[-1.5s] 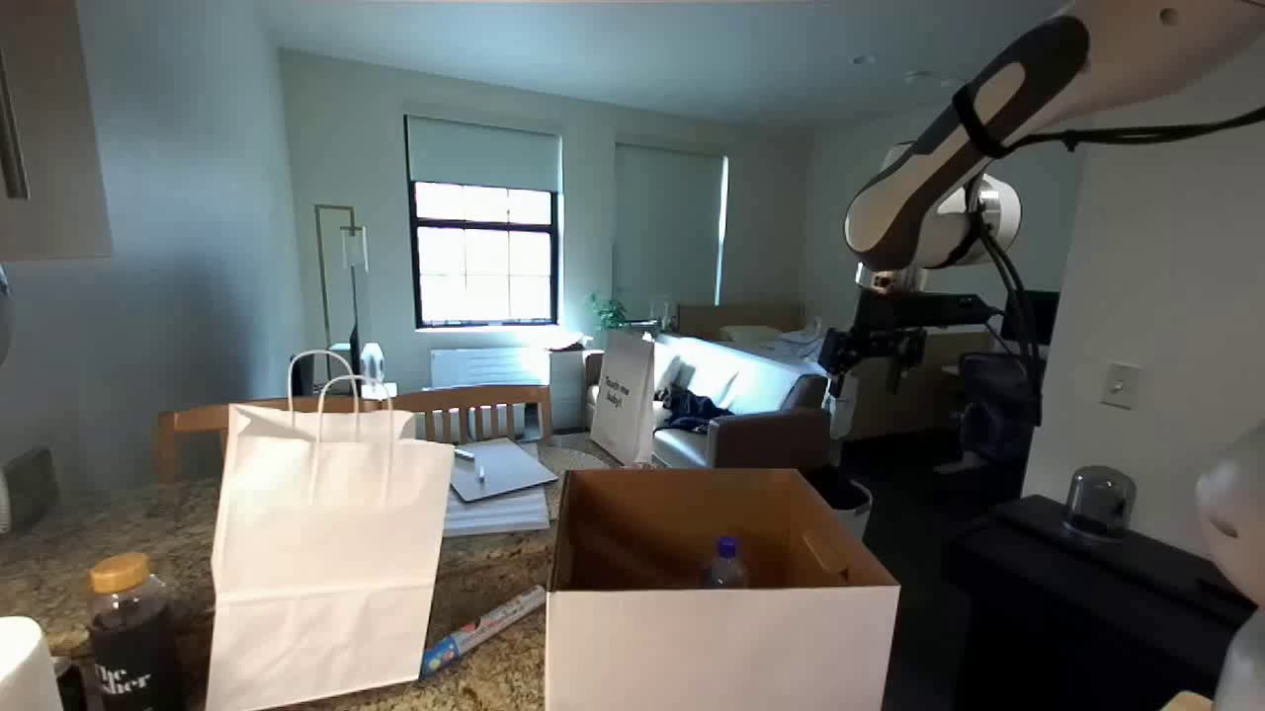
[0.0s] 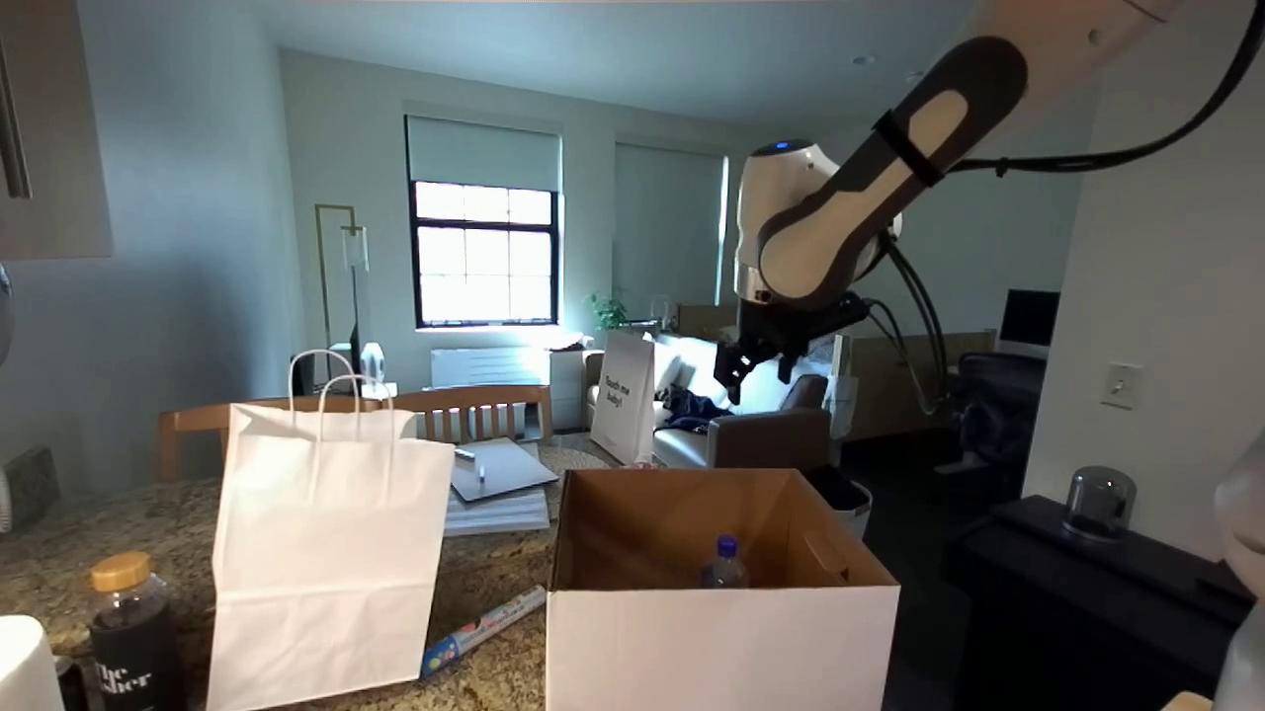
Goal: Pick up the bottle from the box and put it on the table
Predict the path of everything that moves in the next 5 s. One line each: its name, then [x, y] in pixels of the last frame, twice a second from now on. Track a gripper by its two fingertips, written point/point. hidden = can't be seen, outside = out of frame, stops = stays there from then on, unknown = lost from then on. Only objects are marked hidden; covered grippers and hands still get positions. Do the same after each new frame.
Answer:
clear plastic bottle with blue cap: [723, 596] [723, 596] [723, 596] [723, 596] [723, 596] [723, 596] [723, 596] [726, 595] [732, 593] [741, 585] [752, 560]
gripper: [781, 382]/[735, 401] [758, 454]/[718, 475] [745, 480]/[706, 500] [744, 485]/[705, 506] [740, 503]/[701, 524] [731, 518]/[691, 540] [737, 535]/[697, 561] [741, 543]/[711, 565] [736, 548]/[721, 560] [741, 541]/[728, 552] [750, 517]/[736, 529]

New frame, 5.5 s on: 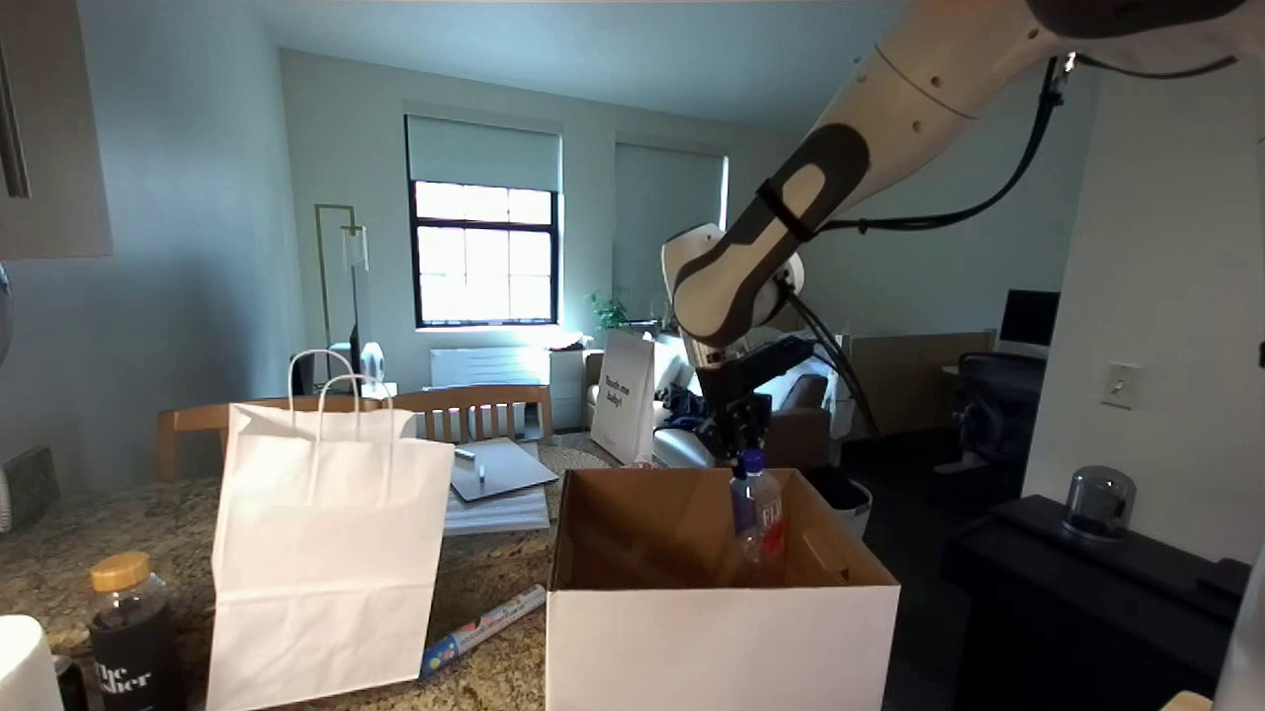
clear plastic bottle with blue cap: [757, 511] [735, 444] [698, 407] [627, 408] [586, 411] [557, 422] [526, 438] [459, 467] [356, 504] [263, 581] [250, 637]
gripper: [757, 466]/[742, 476] [744, 399]/[726, 406] [710, 356]/[689, 361] [639, 357]/[617, 365] [581, 350]/[557, 363] [584, 350]/[561, 363] [554, 376]/[533, 391] [471, 398]/[454, 413] [358, 421]/[344, 439] [250, 486]/[244, 506] [230, 560]/[229, 580]

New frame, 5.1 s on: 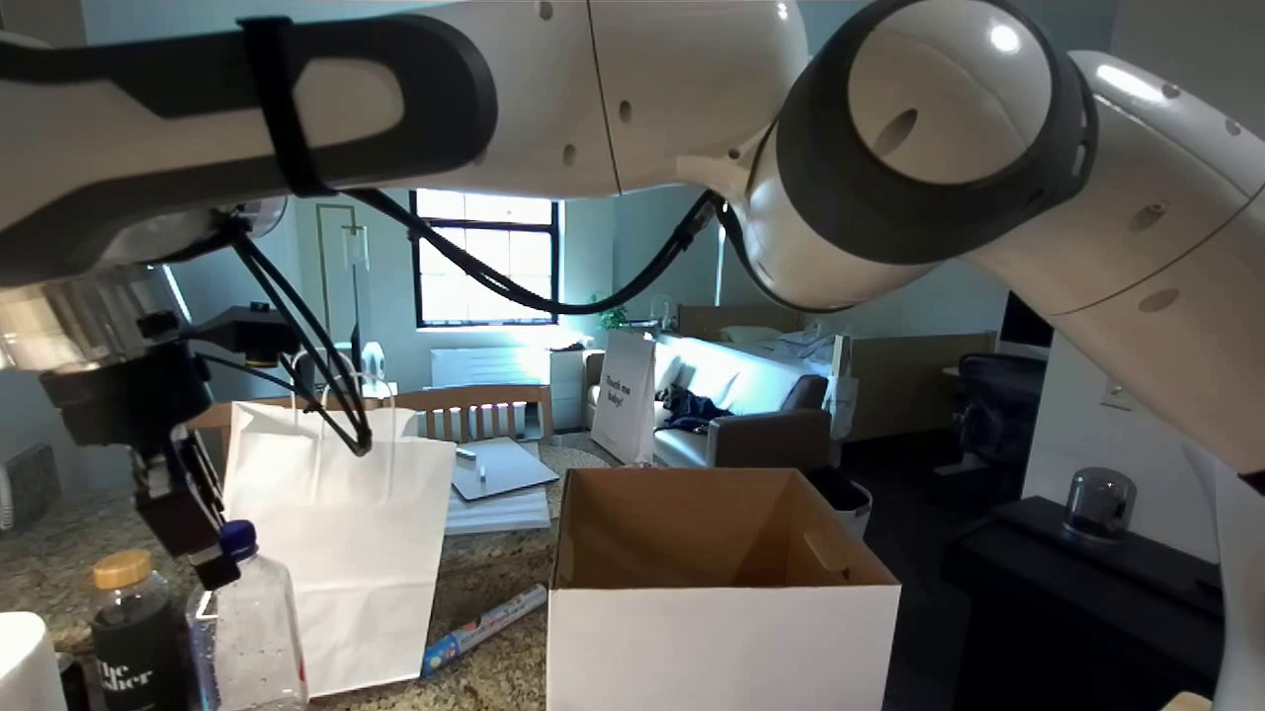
clear plastic bottle with blue cap: [249, 644] [200, 597] [205, 640] [225, 707] hidden hidden hidden hidden hidden hidden hidden
gripper: [228, 558]/[227, 578] [177, 494]/[174, 516] [209, 545]/[209, 570] outside outside outside outside outside outside [420, 555]/[373, 643] [588, 464]/[538, 501]

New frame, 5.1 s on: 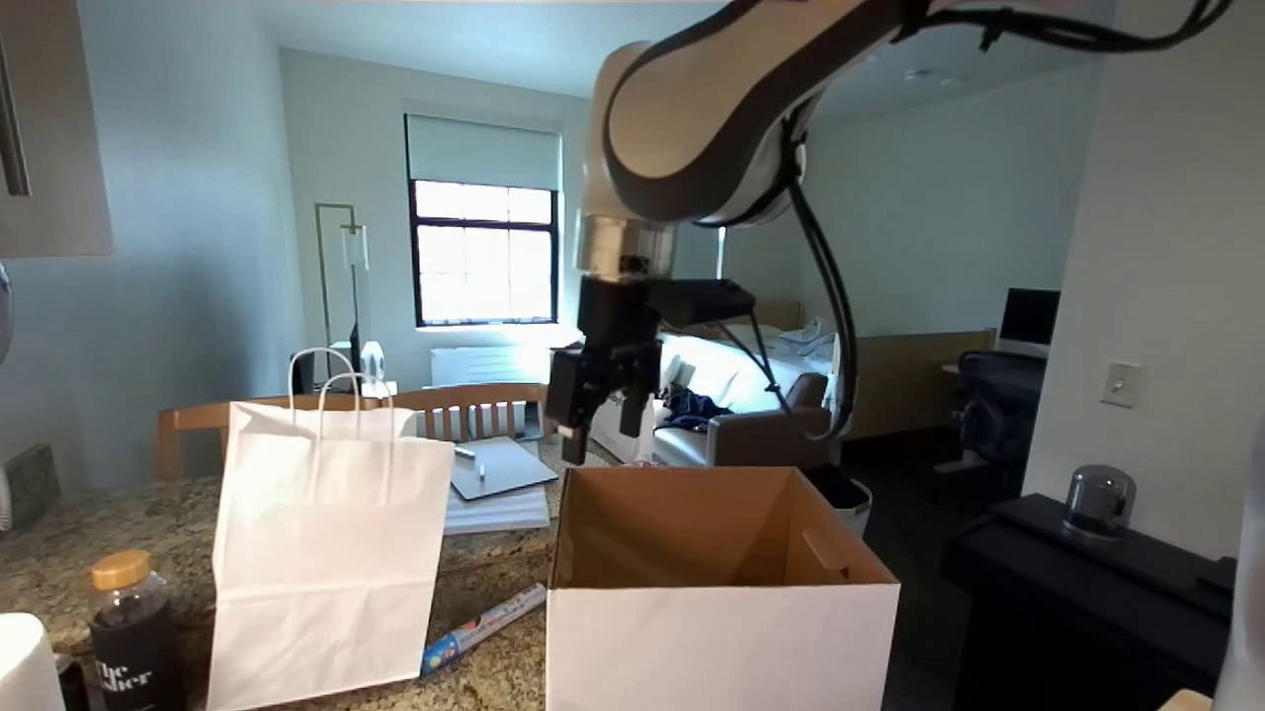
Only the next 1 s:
gripper: [627, 438]/[575, 464] [733, 360]/[675, 361] [752, 358]/[687, 368]

